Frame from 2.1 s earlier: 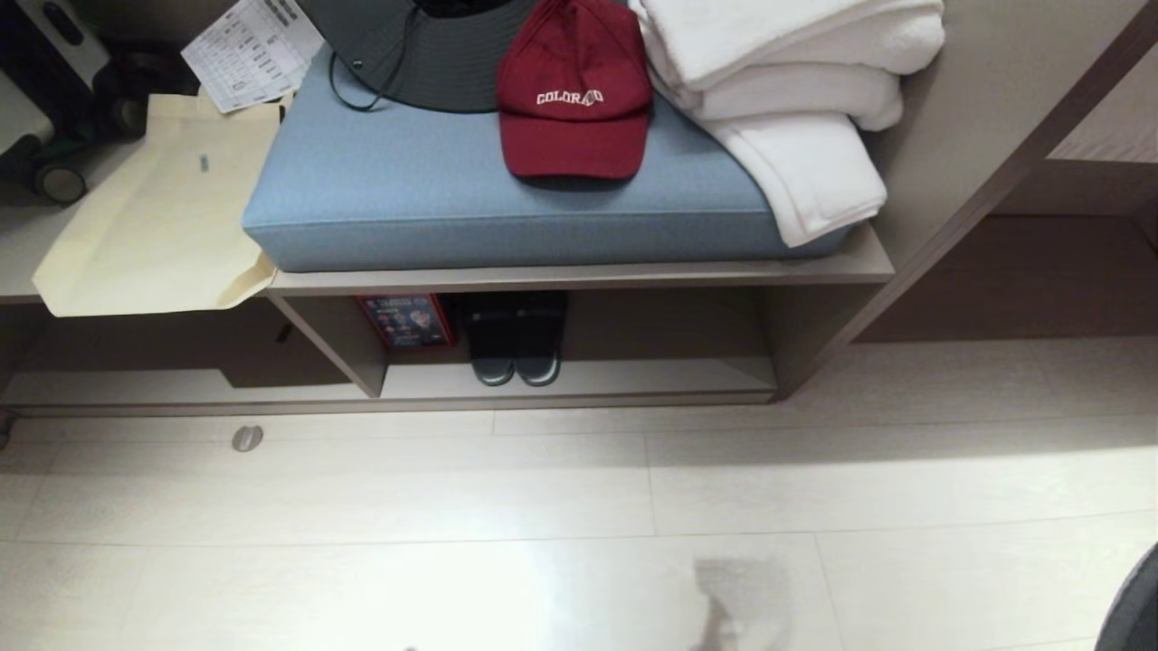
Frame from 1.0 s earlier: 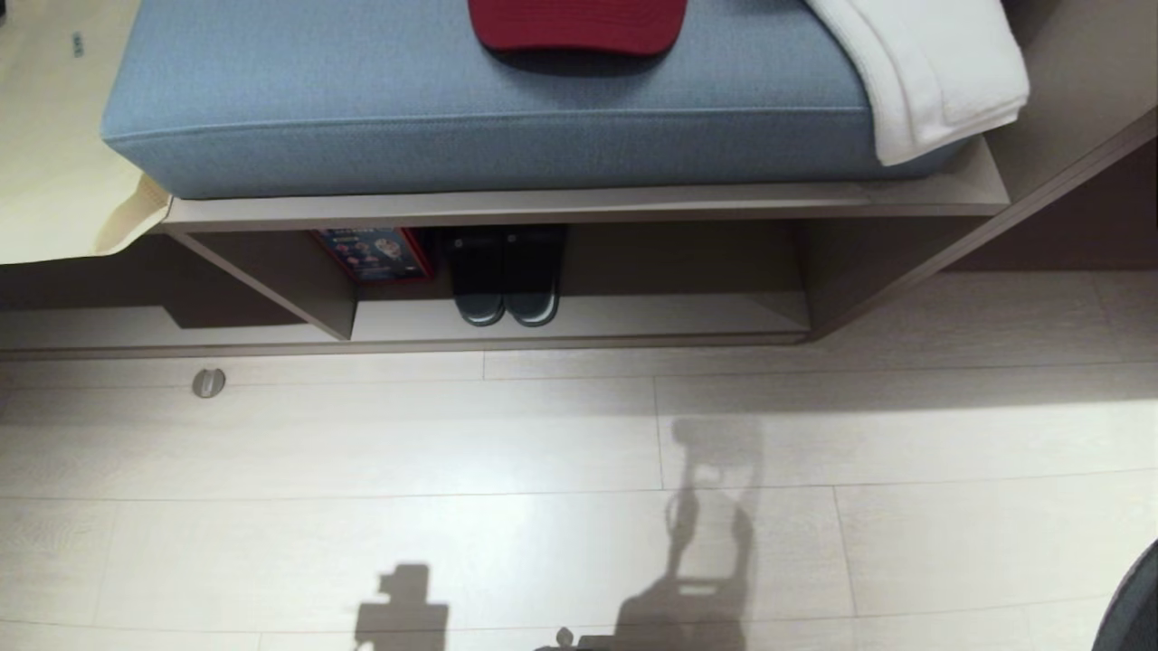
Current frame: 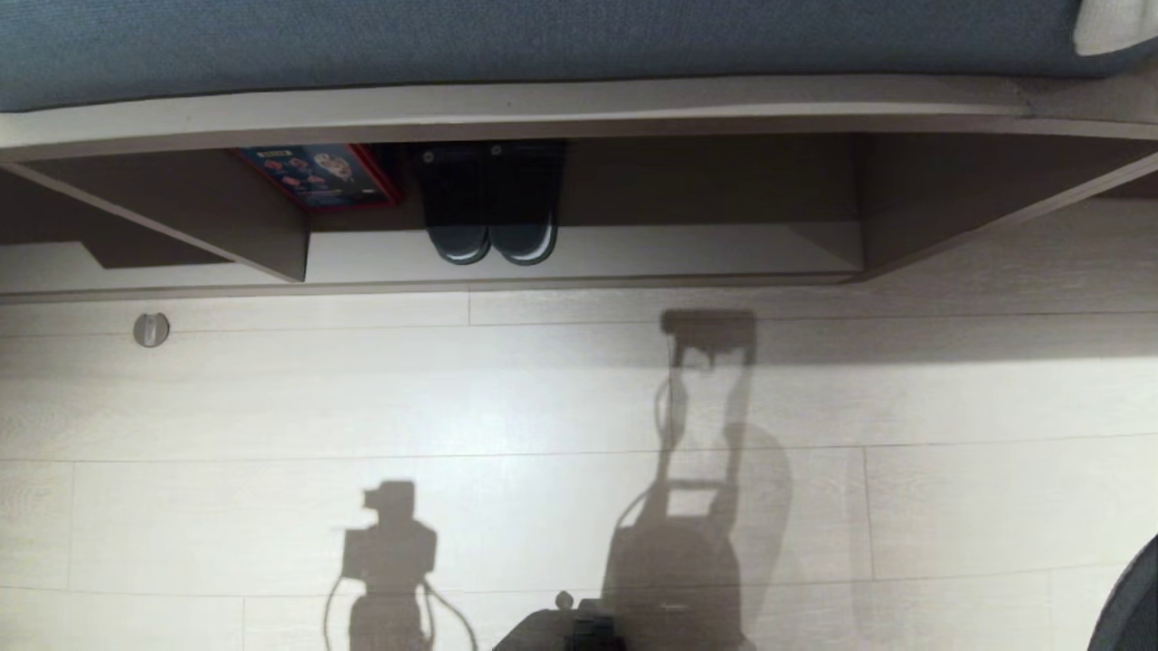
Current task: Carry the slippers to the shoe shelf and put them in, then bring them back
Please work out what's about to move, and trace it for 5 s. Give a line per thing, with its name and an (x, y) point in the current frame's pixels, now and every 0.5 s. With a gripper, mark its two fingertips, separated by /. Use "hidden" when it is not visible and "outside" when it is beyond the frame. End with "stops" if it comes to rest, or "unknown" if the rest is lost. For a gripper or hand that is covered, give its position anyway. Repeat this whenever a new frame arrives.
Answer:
dark slipper: (1136, 617) (1136, 617) (1136, 617) (1142, 619) (1116, 577) (971, 402) (907, 267) (886, 161) (874, 97) (866, 75) (862, 65)
dark slipper: hidden hidden hidden hidden hidden (1013, 316) (991, 244) (963, 144) (951, 82) (944, 60) (943, 53)
robot's right gripper: outside outside outside outside outside (987, 353)/(990, 351) (943, 218)/(947, 216) (916, 102)/(920, 100) (902, 28)/(906, 27) outside outside

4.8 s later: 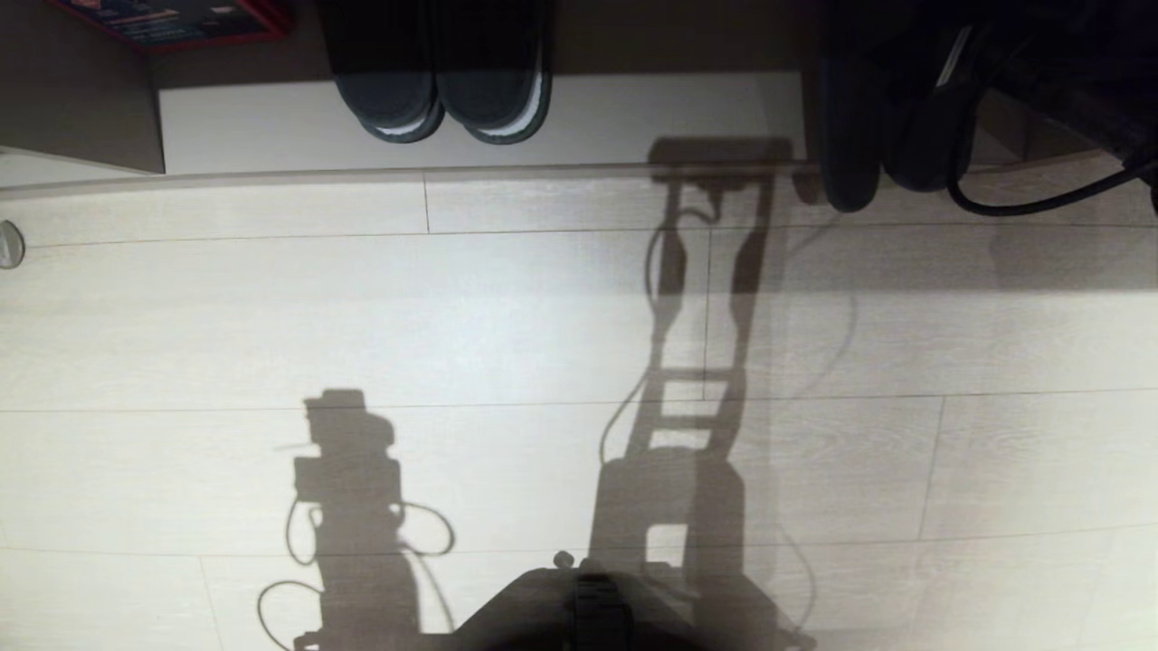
dark slipper: (863, 67) (857, 65) (835, 80) stops
dark slipper: (941, 54) (949, 50) (975, 50) stops
robot's right gripper: outside outside (866, 15)/outside (869, 29)/outside (888, 49)/(991, 11) (950, 128)/(1058, 83) (1110, 170)/outside outside outside outside outside

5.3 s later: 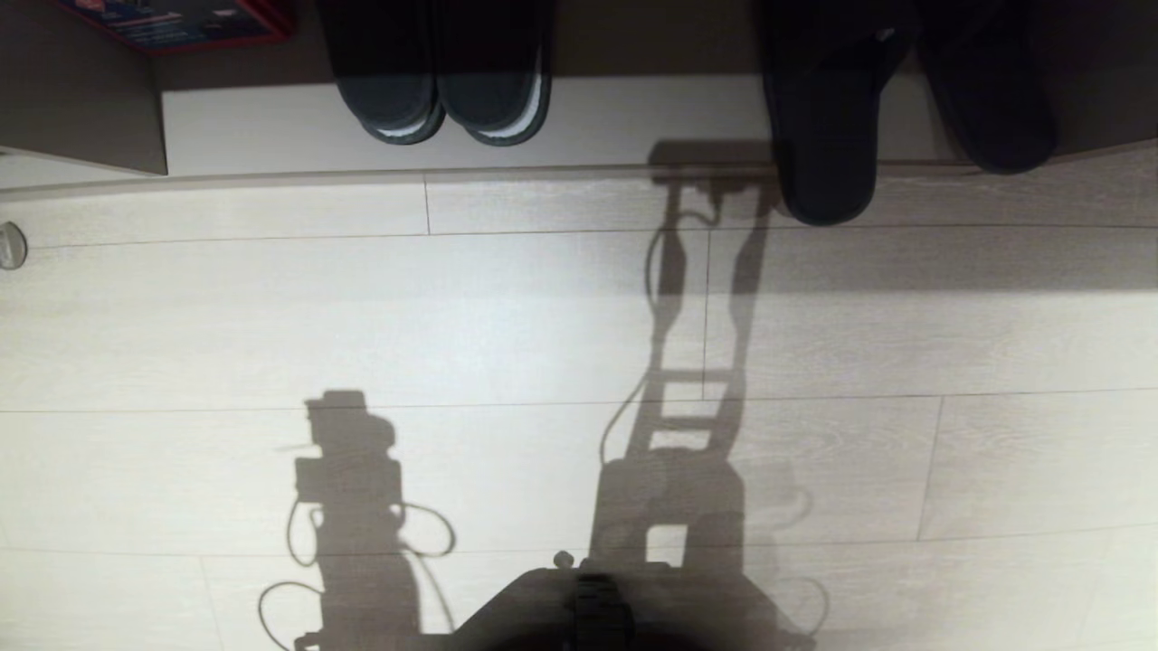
robot's right gripper: outside outside outside (1135, 399)/(1139, 398) (947, 249)/(950, 247) (929, 140)/(932, 139) (956, 87)/(959, 86) (922, 128)/(982, 106) (921, 116)/(1026, 77) (883, 95)/(1001, 56) (890, 41)/(1021, 10)

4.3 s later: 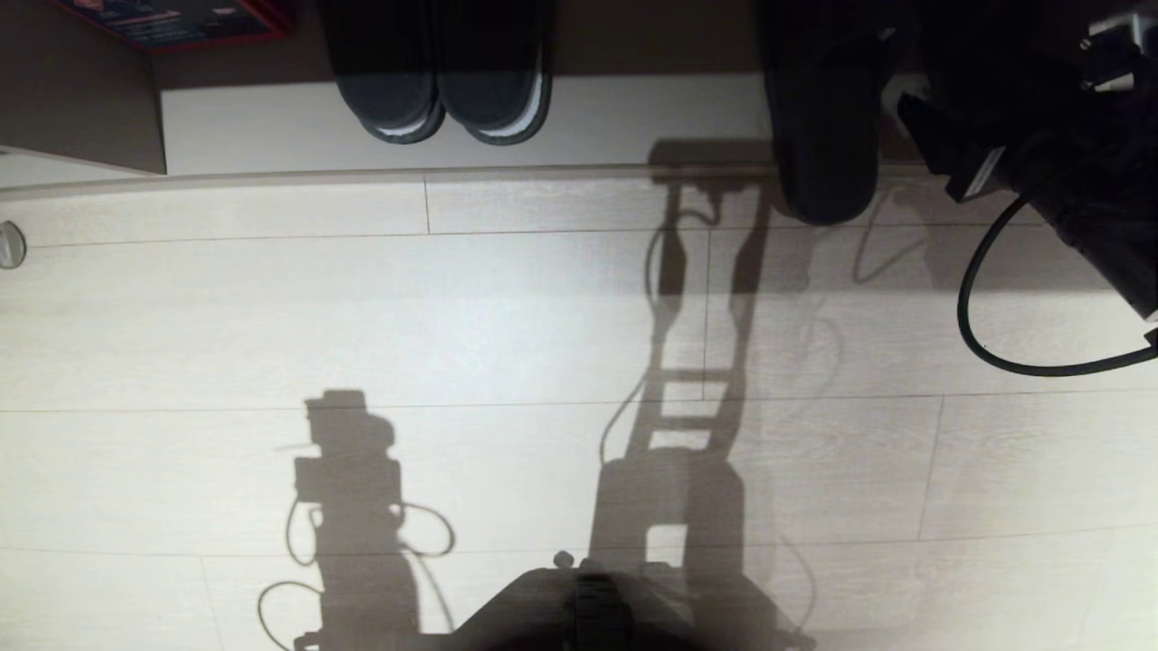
dark slipper: (832, 81) (832, 81) (832, 81) (832, 76) (832, 57) (834, 43) (827, 56) (823, 71) (826, 75) (830, 68) (845, 57)
dark slipper: (988, 51) (986, 51) (983, 51) (980, 49) (977, 45) (974, 42) (973, 45) (973, 49) (973, 50) (970, 47) (960, 43)
robot's right gripper: (909, 94)/(1025, 53) (884, 67)/(1010, 31) (879, 39)/(1008, 11) (862, 43)/(982, 25) (860, 15)/outside outside (849, 4)/outside (843, 59)/(956, 39) outside outside outside

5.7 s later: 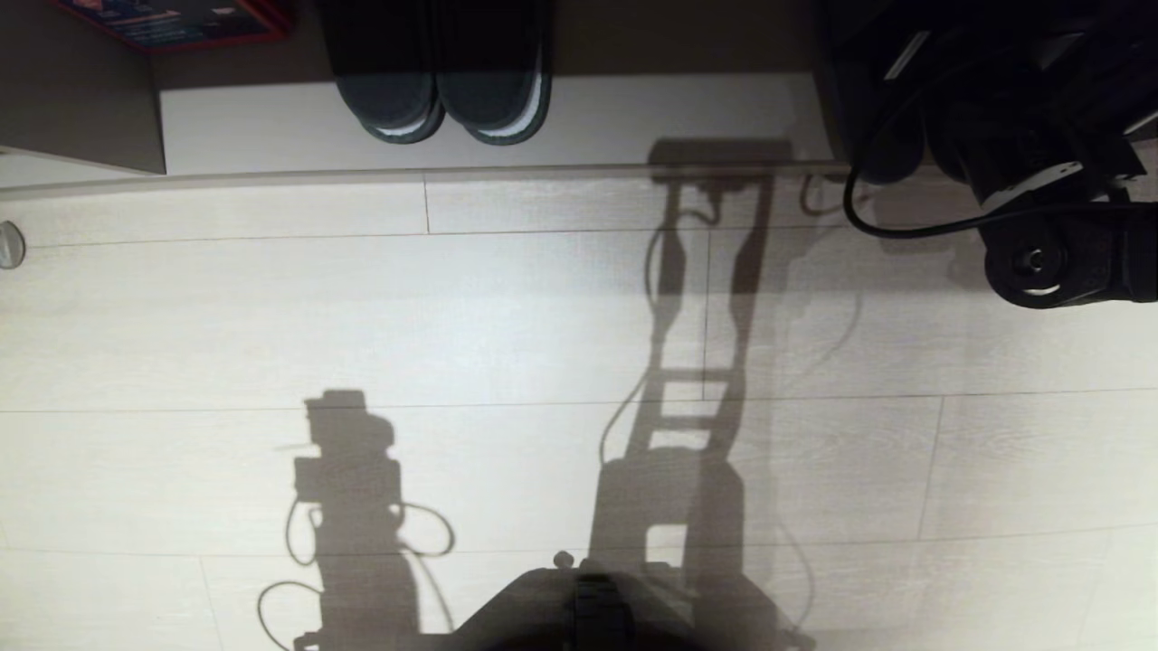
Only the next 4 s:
dark slipper: (868, 45) (879, 104) (970, 190) (1113, 253) hidden (1077, 606) (1063, 614) stops
dark slipper: (943, 40) (976, 97) (1077, 177) hidden hidden (1153, 564) (1148, 580) (1145, 590) (1145, 590)
robot's right gripper: outside (909, 59)/(913, 58) (1006, 131)/(1011, 130) outside outside outside outside stops

